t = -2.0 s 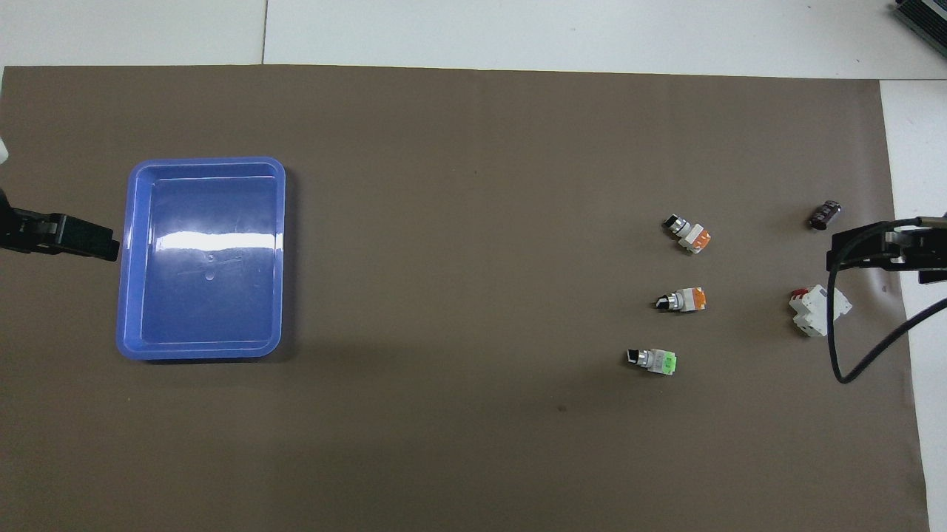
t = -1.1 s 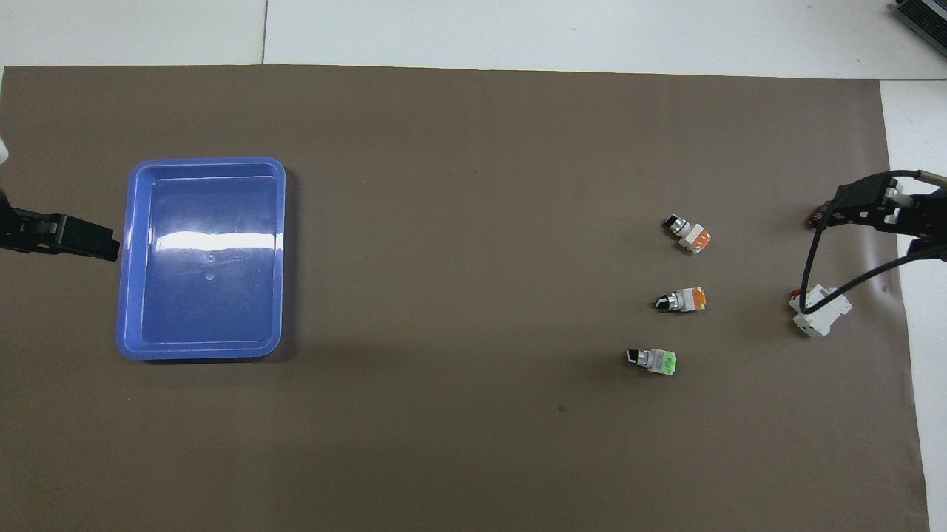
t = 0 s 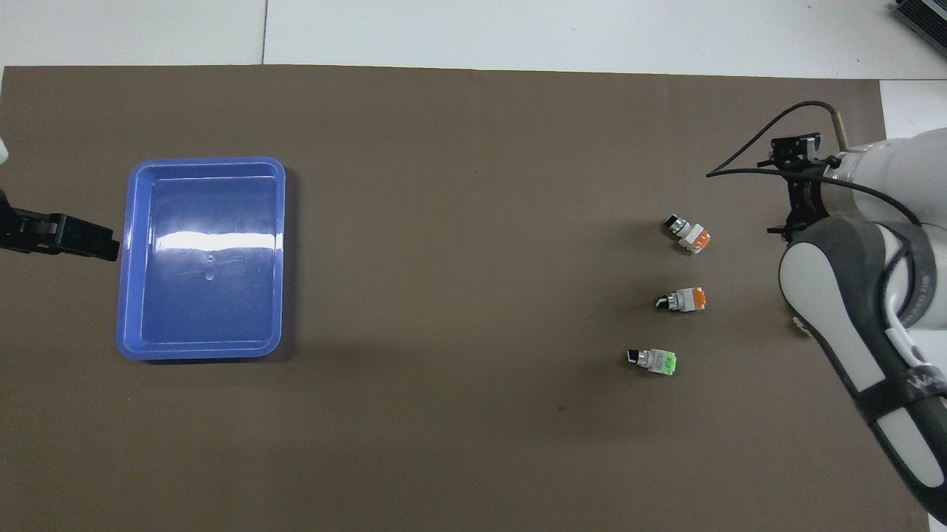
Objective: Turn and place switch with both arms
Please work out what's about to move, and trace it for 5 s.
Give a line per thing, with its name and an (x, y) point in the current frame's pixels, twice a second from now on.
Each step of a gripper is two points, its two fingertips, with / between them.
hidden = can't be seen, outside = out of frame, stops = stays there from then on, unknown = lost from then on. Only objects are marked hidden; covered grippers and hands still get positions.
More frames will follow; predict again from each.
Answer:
white and orange rotary switch: (688, 233) (688, 233) (688, 233) (688, 233) (682, 233) (587, 236) (451, 252) (389, 274) stops
robot's left gripper: (109, 250)/(29, 243) (109, 250)/(29, 243) (109, 250)/(29, 243) (109, 250)/(29, 243) (137, 252)/(57, 240) (156, 255)/(77, 240) (183, 254)/(113, 242) (289, 253)/(242, 247) (341, 254)/(315, 251) (356, 255)/(331, 252) (358, 261)/(338, 258)
robot's right gripper: (782, 218)/(777, 156) (724, 232)/(733, 178) (707, 250)/(717, 202) (705, 254)/(712, 217) (697, 240)/(694, 212) (607, 232)/(595, 201) (457, 276)/(443, 240) (391, 300)/(381, 262) stops

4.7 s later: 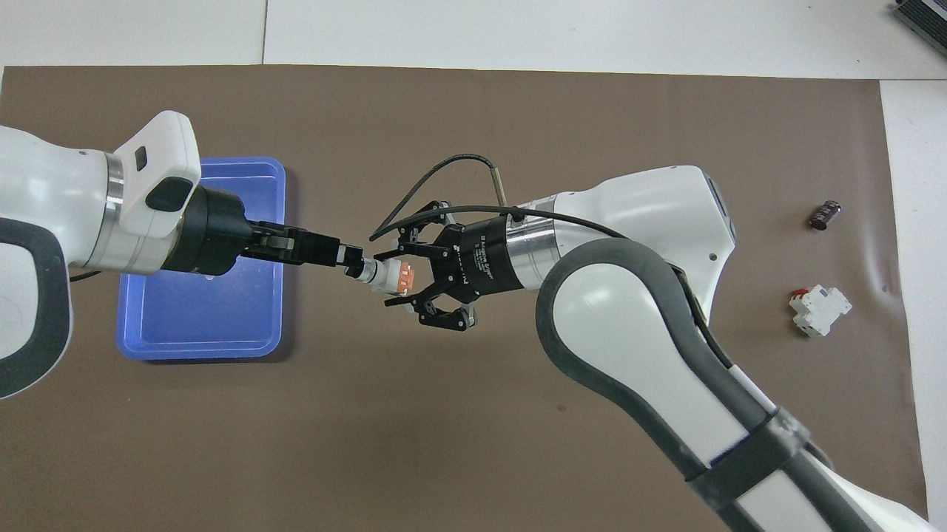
robot's left gripper: (357, 258)/(333, 254) (360, 261)/(343, 258) (356, 260)/(352, 260) (356, 257)/(351, 260) (356, 256)/(352, 262) (359, 257)/(357, 264) (369, 265)/(366, 273) stops
robot's right gripper: (389, 299)/(379, 260) (389, 299)/(379, 260) (389, 299)/(379, 260) (390, 297)/(380, 258) (391, 296)/(382, 257) (394, 296)/(385, 256) (394, 295)/(385, 259) (394, 296)/(385, 259) (393, 296)/(385, 260) (392, 322)/(374, 248) (392, 322)/(375, 248)

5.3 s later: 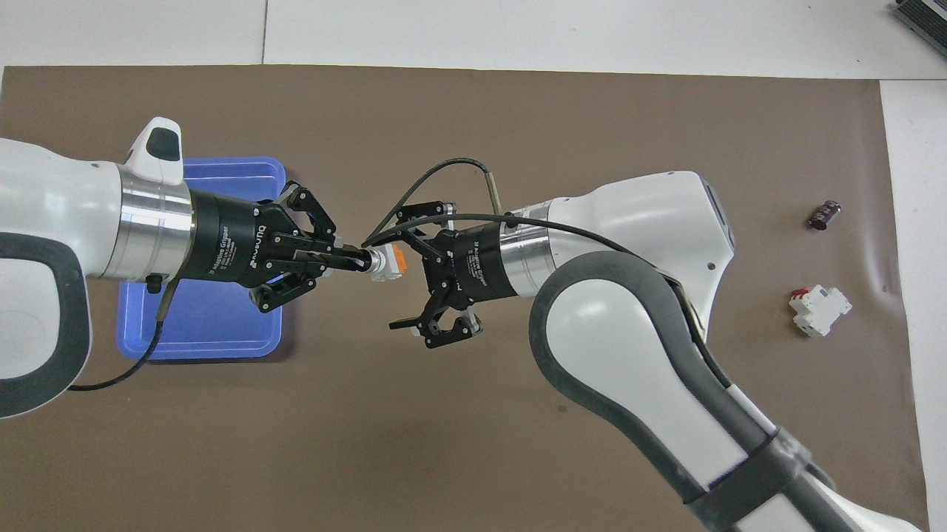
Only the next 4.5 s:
white and orange rotary switch: (379, 262) (339, 275) (239, 306) (226, 307) (226, 299) stops
robot's left gripper: (354, 253)/(352, 260) (297, 275)/(294, 281) (220, 302)/(216, 305) (206, 304)/(202, 306) (205, 296)/(200, 297) (210, 291)/(197, 294) (177, 238)/(119, 239) (98, 214)/(19, 208) (61, 230)/outside (67, 248)/outside
robot's right gripper: (393, 321)/(375, 247) (433, 328)/(402, 260) (590, 283)/(538, 238) (737, 233)/(667, 210) (853, 222)/(769, 207) (912, 244)/(822, 228) (941, 257)/(849, 241) outside/(851, 260) stops

